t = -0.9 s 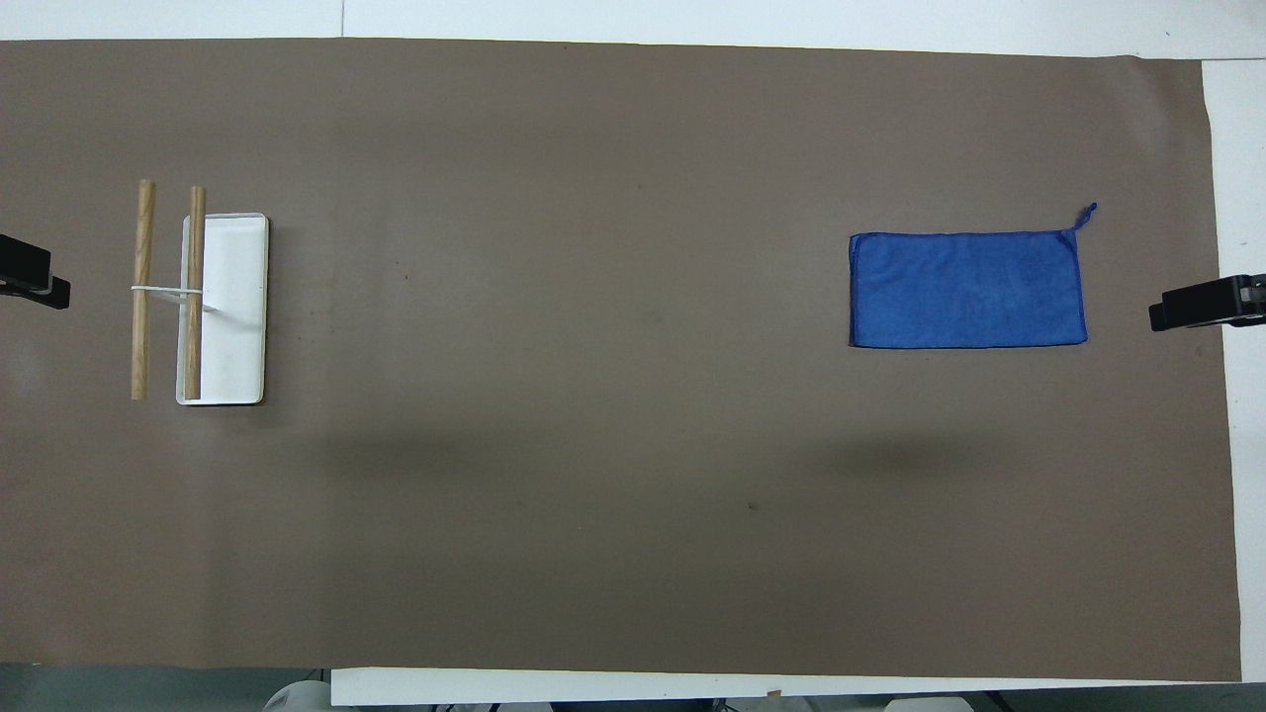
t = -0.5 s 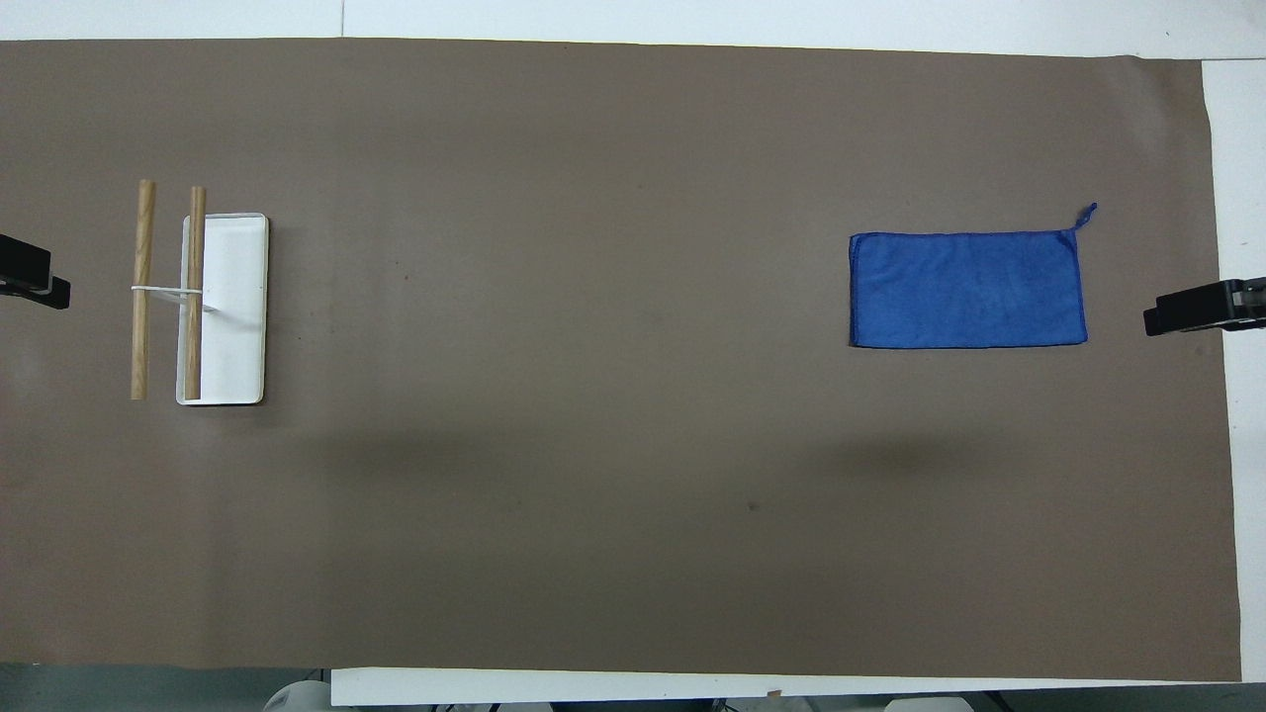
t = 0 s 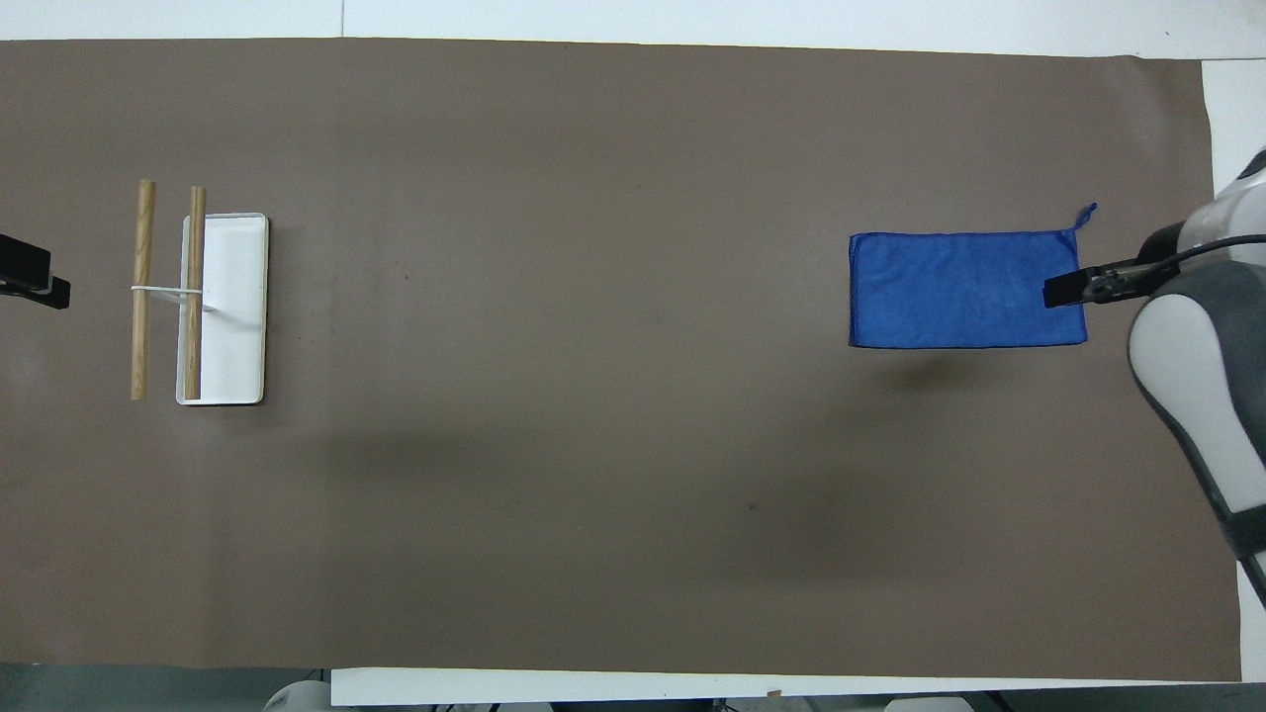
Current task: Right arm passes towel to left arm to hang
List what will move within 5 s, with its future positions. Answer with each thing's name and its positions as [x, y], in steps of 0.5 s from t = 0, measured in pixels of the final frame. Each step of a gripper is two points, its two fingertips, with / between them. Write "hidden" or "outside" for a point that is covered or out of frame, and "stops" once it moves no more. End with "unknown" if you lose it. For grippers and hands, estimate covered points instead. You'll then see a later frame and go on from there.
blue towel: [967, 289] [967, 289] [968, 289] [970, 292] [936, 311] [809, 347] [602, 335] [466, 296] [428, 287] [430, 287] [439, 293]
robot's left gripper: [58, 292]/outside [58, 292]/outside [58, 292]/outside [58, 292]/outside [58, 292]/outside [58, 292]/outside [59, 295]/outside [108, 260]/[17, 326] [254, 221]/[247, 317] [368, 253]/[374, 342] [418, 286]/[420, 316]
robot's right gripper: [1131, 286]/[1047, 298] [1059, 278]/[991, 292] [1041, 284]/[980, 297] [1014, 290]/[998, 294] [1001, 308]/[997, 308] [850, 341]/[845, 339] [624, 301]/[621, 296] [469, 269]/[468, 262] stops

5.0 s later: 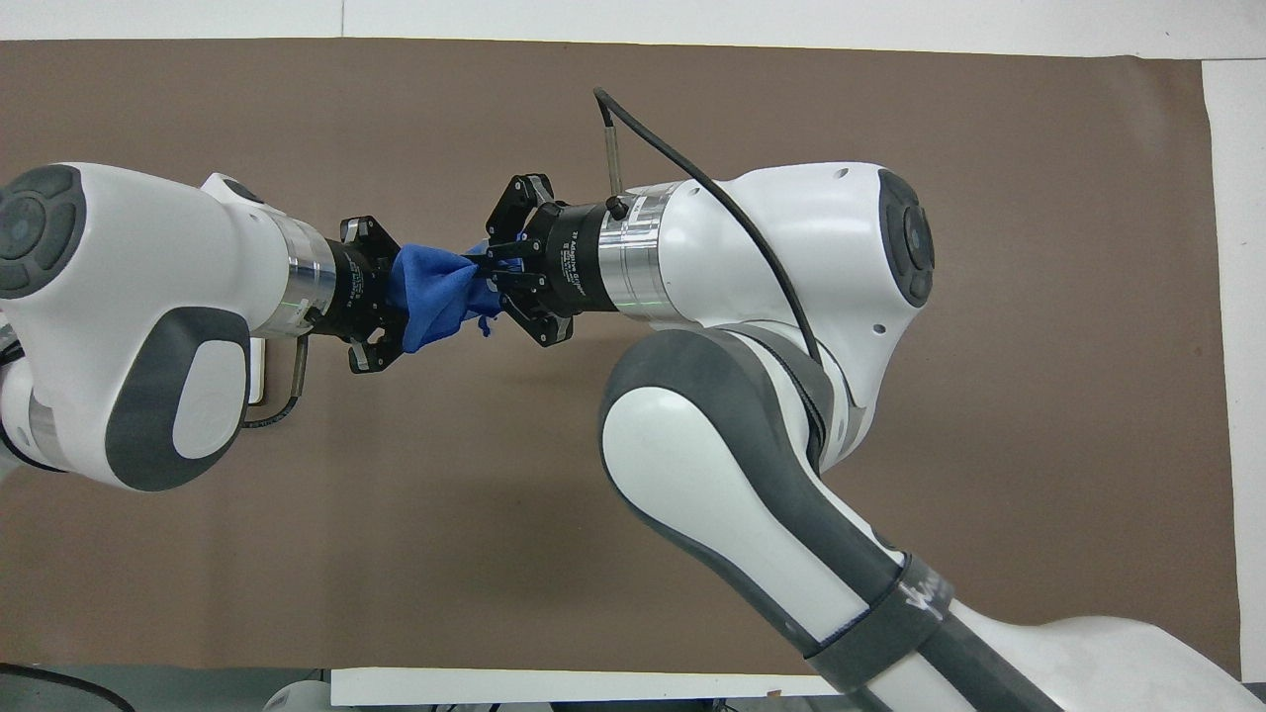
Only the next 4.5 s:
blue towel: [439, 293] [443, 295] [442, 301] [355, 279] [259, 284] [188, 258] [153, 247] [172, 257] [192, 263] [194, 263]
robot's left gripper: [418, 286]/[420, 316] [418, 298]/[418, 300] [413, 295]/[413, 298] [345, 269]/[345, 272] [199, 244]/[199, 246] [82, 190]/[81, 193] [22, 203]/[21, 205] [72, 256]/[68, 263] [59, 228]/[22, 295] [69, 251]/outside
robot's right gripper: [472, 268]/[470, 262] [471, 271]/[470, 264] [486, 294]/[474, 261] [708, 315]/[637, 260] [1076, 272]/[984, 263] [1227, 265]/[1124, 269] [1232, 274]/[1129, 276] stops

